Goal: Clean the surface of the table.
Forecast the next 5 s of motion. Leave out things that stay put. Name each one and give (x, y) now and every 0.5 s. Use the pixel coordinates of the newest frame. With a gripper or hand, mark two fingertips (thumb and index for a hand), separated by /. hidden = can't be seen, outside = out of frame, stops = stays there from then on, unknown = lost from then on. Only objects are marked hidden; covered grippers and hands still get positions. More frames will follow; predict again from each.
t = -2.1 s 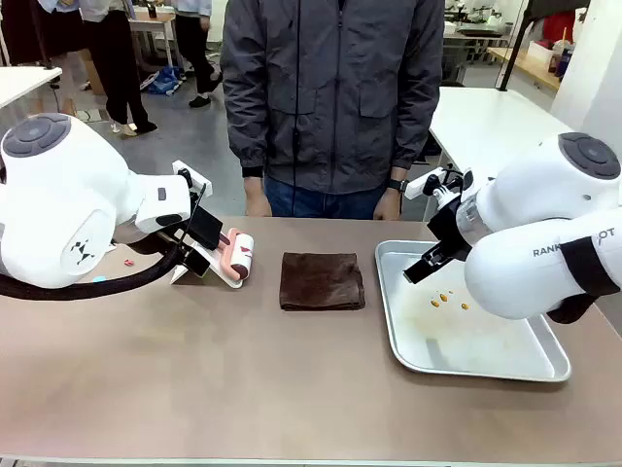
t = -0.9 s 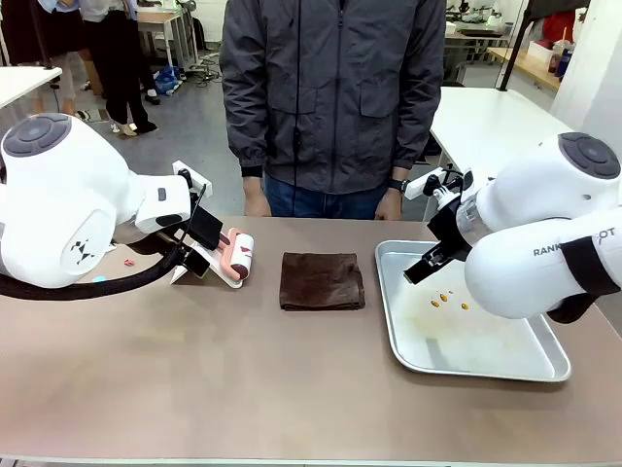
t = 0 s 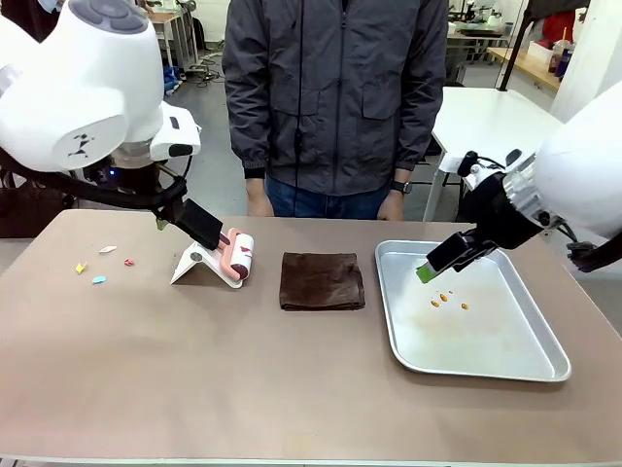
robot's left gripper: (161, 227)/(115, 201) (161, 235)/(117, 209) (161, 235)/(117, 208) (199, 231)/(168, 219) (111, 198)/(117, 224) (64, 211)/(56, 251) (29, 235)/outside (38, 232)/(7, 276) (37, 231)/(7, 276) (79, 182)/(47, 227) (116, 142)/(84, 189)
robot's right gripper: (450, 268)/(419, 277) (441, 272)/(410, 284) (442, 272)/(411, 284) (420, 261)/(405, 272) (436, 247)/(443, 226) (523, 278)/(541, 255) outside (607, 339)/outside (606, 338)/outside (569, 255)/(592, 232) (473, 188)/(474, 158)

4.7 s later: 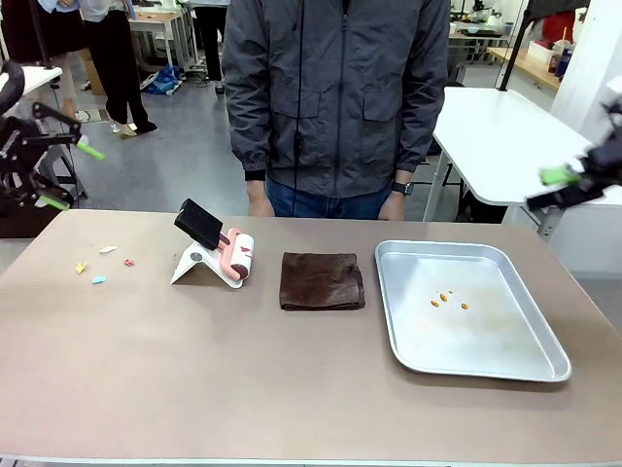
robot's left gripper: (99, 163)/(67, 208) (119, 137)/(88, 185) (130, 143)/(102, 191) (129, 145)/(100, 193) (129, 144)/(100, 192) (153, 155)/(127, 202) (184, 189)/(156, 229) (186, 189)/(158, 229) (185, 200)/(155, 227) (202, 208)/(177, 238) (203, 201)/(180, 229)
robot's right gripper: (532, 211)/(547, 184) (429, 198)/(421, 168) (372, 231)/(354, 206) (373, 230)/(355, 205) (373, 230)/(355, 205) (363, 237)/(341, 215) (346, 260)/(316, 240) (345, 261)/(315, 241) (342, 272)/(313, 252) (345, 277)/(312, 260) (349, 276)/(312, 260)

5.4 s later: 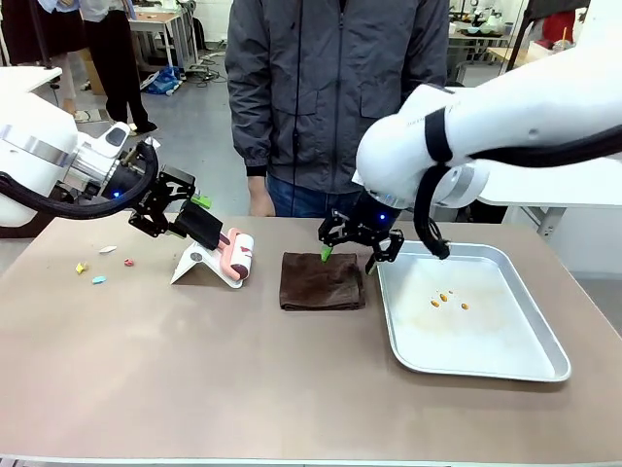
pink lint roller with black handle: (220, 241) (220, 241) (220, 241) (220, 241) (220, 241) (220, 241) (220, 241) (219, 238) (218, 234) (209, 215) (181, 190)
brown cloth: (322, 281) (322, 281) (322, 281) (322, 281) (322, 281) (322, 281) (322, 281) (321, 281) (321, 281) (321, 274) (324, 255)
robot's left gripper: (210, 208)/(188, 234) (208, 209)/(187, 235) (206, 211)/(185, 237) (211, 209)/(190, 234) (211, 209)/(190, 234) (212, 215)/(196, 234) (209, 223)/(199, 234) (201, 219)/(195, 224) (201, 218)/(195, 224) (191, 199)/(186, 206) (157, 172)/(153, 182)
robot's right gripper: (364, 272)/(324, 258) (361, 274)/(320, 265) (356, 271)/(317, 264) (363, 271)/(323, 268) (364, 272)/(324, 270) (360, 276)/(330, 275) (346, 277)/(336, 277) (339, 276)/(334, 276) (338, 276)/(335, 276) (337, 268)/(334, 267) (322, 228)/(320, 225)

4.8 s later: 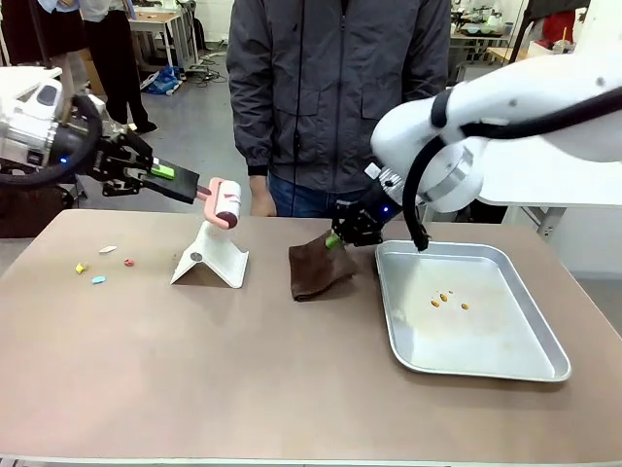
pink lint roller with black handle: (197, 193) (157, 186) (76, 209) (57, 220) (39, 231) (32, 236) stops
brown cloth: (321, 266) (328, 240) (413, 265) (458, 250) (502, 235) (512, 234) (514, 234) (514, 234) (512, 236) (510, 238) (507, 241)
hand on the right: outside outside (384, 222)/(391, 232) (384, 221)/(391, 230) (385, 219)/(392, 228) (382, 218)/(389, 227) (376, 215)/(382, 224) (367, 199)/(370, 211) (372, 191)/(380, 207) (386, 189)/(406, 208) (400, 187)/(431, 210)
robot's left gripper: (174, 177)/(170, 185) (124, 170)/(122, 182) (30, 196)/(31, 209) outside outside stops
robot's right gripper: (331, 247)/(328, 245) (335, 216)/(335, 212) (416, 231)/(417, 227) (498, 214)/(499, 210) (526, 203)/(528, 199) (525, 206)/(527, 202) (525, 206)/(527, 202) (525, 206)/(527, 202) (525, 206)/(527, 202) (525, 206)/(527, 202) (520, 211)/(522, 207)

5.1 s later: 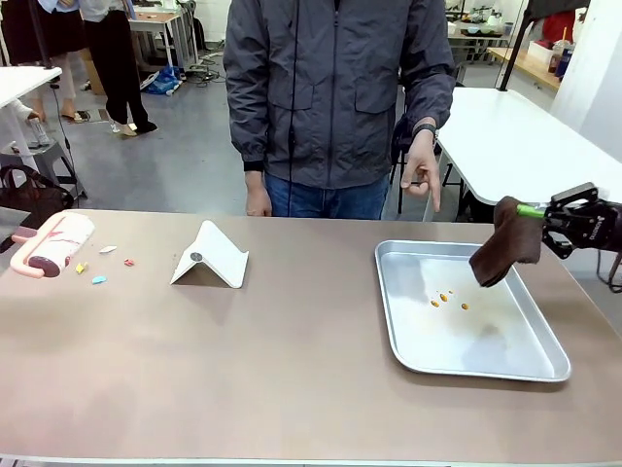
brown cloth: (506, 241) (500, 251) (494, 261) (502, 270) (501, 284) (481, 295) (457, 300) (437, 303) (437, 306) (454, 299) (472, 294)
hand on the left: (269, 214)/(263, 222) (270, 214)/(264, 222) (271, 214)/(265, 222) (271, 214)/(265, 222) (271, 214)/(265, 222) (271, 215)/(265, 223) (270, 216)/(263, 225) (267, 218)/(260, 228) (256, 222)/(248, 233) (248, 230)/(241, 242) (246, 233)/(239, 245)
hand on the right: (403, 187)/(436, 210) (402, 190)/(435, 214) (401, 193)/(433, 217) (401, 193)/(433, 218) (401, 194)/(433, 219) (401, 195)/(432, 220) (398, 194)/(423, 215) (393, 192)/(400, 200) (377, 222)/(384, 231) (376, 223)/(382, 232) (375, 227)/(381, 237)
robot's right gripper: (516, 216)/(517, 212) (503, 223)/(502, 221) (495, 243)/(492, 241) (512, 262)/(509, 262) (502, 267)/(499, 267) (468, 287)/(465, 288) (442, 302)/(439, 303) (422, 302)/(419, 303) (427, 304)/(424, 305) (443, 296)/(440, 297) (463, 293)/(460, 293)

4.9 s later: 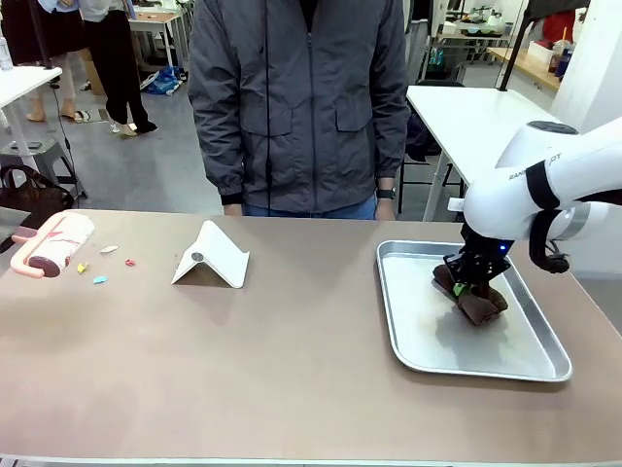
brown cloth: (471, 295) (472, 285) (474, 267) (484, 252) (508, 246) (499, 250) stops
hand on the left: (246, 236)/(239, 248) (254, 224)/(247, 235) (268, 221)/(261, 231) (278, 220)/(271, 229) (269, 219)/(261, 229) stops
hand on the right: (375, 230)/(381, 239) (374, 224)/(380, 234) (376, 225)/(383, 235) (389, 225)/(395, 235) (379, 226)/(386, 235) stops
robot's right gripper: (460, 293)/(457, 293) (462, 287)/(459, 286) (459, 248)/(458, 245) (480, 225)/(482, 222) (513, 222)/(514, 218) (506, 228)/(507, 224) stops

